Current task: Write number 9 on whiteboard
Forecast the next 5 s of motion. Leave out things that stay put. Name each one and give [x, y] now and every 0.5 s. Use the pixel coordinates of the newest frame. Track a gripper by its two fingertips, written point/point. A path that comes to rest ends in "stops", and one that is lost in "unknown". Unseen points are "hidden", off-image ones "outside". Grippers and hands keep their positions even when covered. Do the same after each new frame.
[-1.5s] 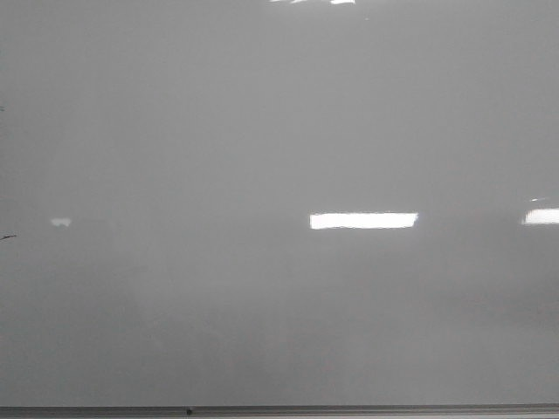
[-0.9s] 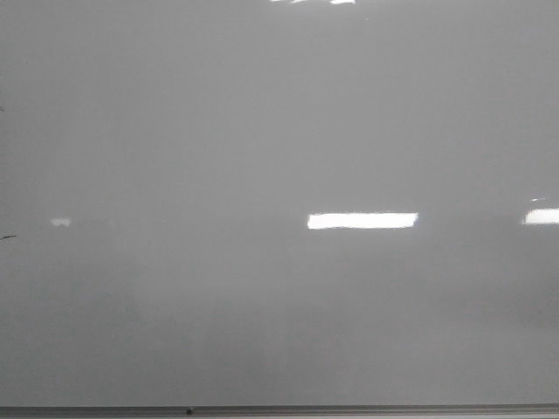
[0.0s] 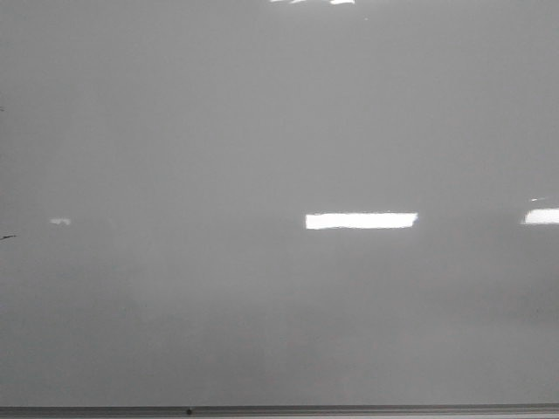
whiteboard marker with taped red ball: hidden hidden hidden hidden hidden [2, 144] [1, 145] [33, 152] [144, 160] [208, 136] [222, 129]
left gripper: outside outside outside outside outside outside outside [24, 209]/[30, 190] [109, 230]/[124, 209] [165, 219]/[184, 196] [179, 209]/[198, 185]
right gripper: outside outside outside outside outside outside outside outside outside [336, 61]/[313, 70] [270, 126]/[247, 102]

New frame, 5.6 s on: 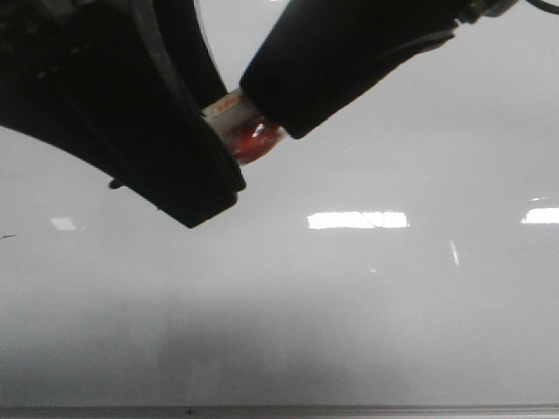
whiteboard marker with taped red ball: [247, 111] [338, 81] [323, 88] [275, 88] [281, 91] [302, 97] [303, 145] [266, 169] [178, 135] [91, 100] [71, 88]
left gripper: [212, 213]/[234, 181] [36, 121]/[43, 101] outside outside outside outside outside outside outside [21, 177]/[40, 140] [20, 171]/[38, 135]
right gripper: [279, 119]/[256, 91] [370, 88]/[353, 62] [343, 93]/[332, 71] [293, 89]/[283, 69] [298, 92]/[288, 74] [319, 98]/[309, 80] [322, 147]/[309, 129] [294, 172]/[274, 151] [222, 137]/[190, 111] [151, 102]/[107, 70] [153, 52]/[118, 28]

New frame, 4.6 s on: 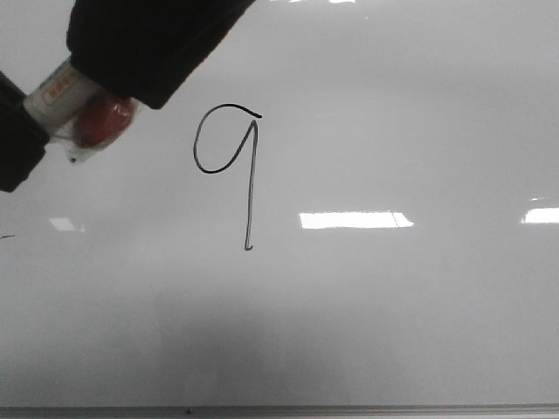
whiteboard marker with taped red ball: [72, 93] [70, 86] [18, 49] hidden hidden hidden hidden hidden hidden hidden hidden
right gripper: [135, 94]/[89, 61] [157, 40]/[125, 18] [434, 30]/[408, 11] outside outside outside outside outside outside outside outside

